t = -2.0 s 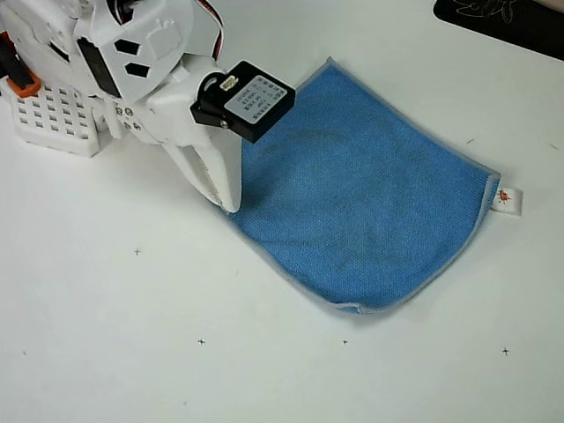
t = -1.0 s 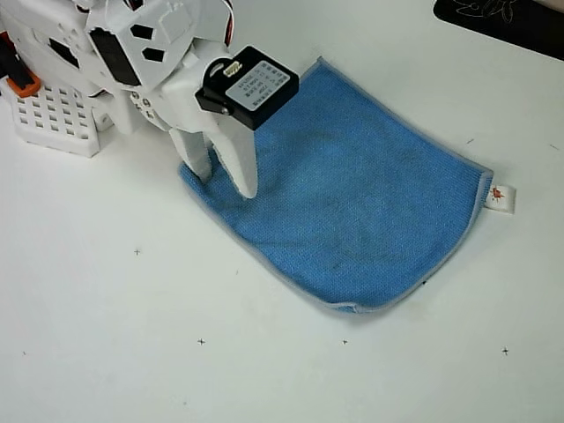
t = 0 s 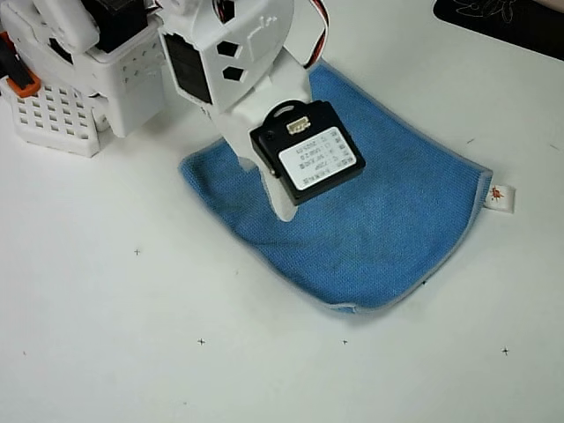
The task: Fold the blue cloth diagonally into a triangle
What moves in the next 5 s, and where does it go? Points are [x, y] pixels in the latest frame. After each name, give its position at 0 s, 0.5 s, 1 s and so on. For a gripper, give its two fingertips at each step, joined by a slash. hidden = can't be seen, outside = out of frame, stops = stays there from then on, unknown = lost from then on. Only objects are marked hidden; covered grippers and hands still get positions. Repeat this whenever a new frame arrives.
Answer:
gripper: [285, 218]/[255, 171] [256, 263]/[239, 203] [254, 287]/[239, 224] [288, 295]/[272, 228] [325, 306]/[305, 238] [318, 315]/[296, 246] [333, 328]/[306, 260] [354, 341]/[325, 274] [377, 336]/[346, 275] [380, 336]/[365, 307] [381, 331]/[372, 314]

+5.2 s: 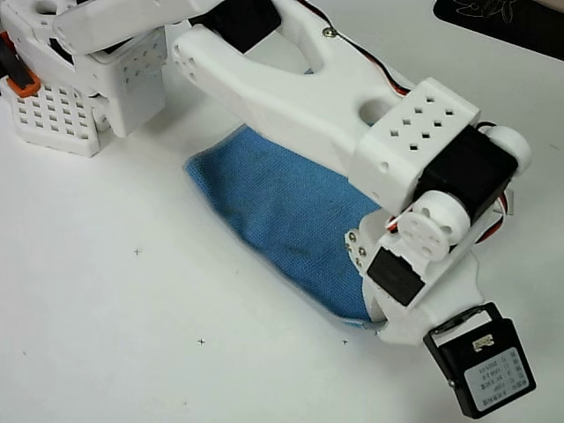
blue cloth: [342, 190] [337, 194] [337, 194] [335, 193] [333, 190] [335, 184] [342, 174] [341, 168] stops
gripper: [381, 329]/[381, 327] [363, 322]/[363, 322] [367, 322]/[367, 322] [367, 322]/[367, 322] [324, 288]/[324, 288] [351, 290]/[351, 290] [386, 261]/[386, 261] [413, 207]/[413, 207] [403, 147]/[403, 147] [386, 129]/[386, 129] [369, 125]/[369, 125]

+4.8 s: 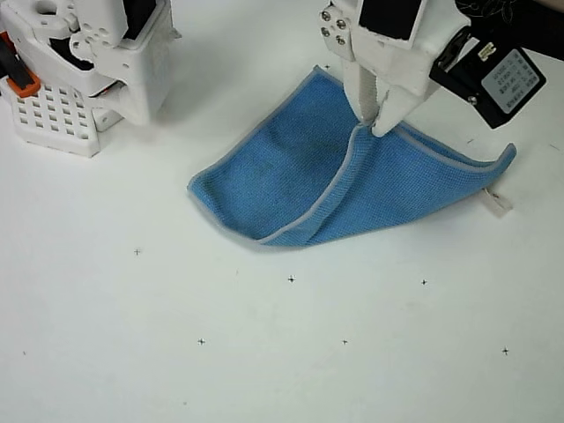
blue cloth: [338, 167] [338, 162] [334, 158] [334, 157] [335, 155] [335, 153] [335, 149] [328, 143] [327, 139] stops
gripper: [372, 132]/[372, 132] [362, 110]/[362, 110] [327, 89]/[327, 89] [323, 89]/[323, 89] [320, 87]/[320, 87] [318, 92]/[318, 92] [318, 92]/[301, 80] [320, 111]/[284, 87] [376, 130]/[332, 108] [374, 155]/[331, 131] [284, 227]/[248, 194]

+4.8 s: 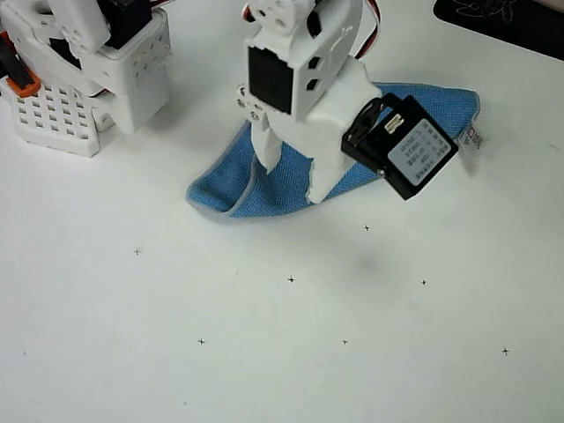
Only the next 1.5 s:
gripper: [314, 198]/[275, 167] [243, 239]/[210, 207] [191, 234]/[162, 205] [193, 236]/[166, 216]

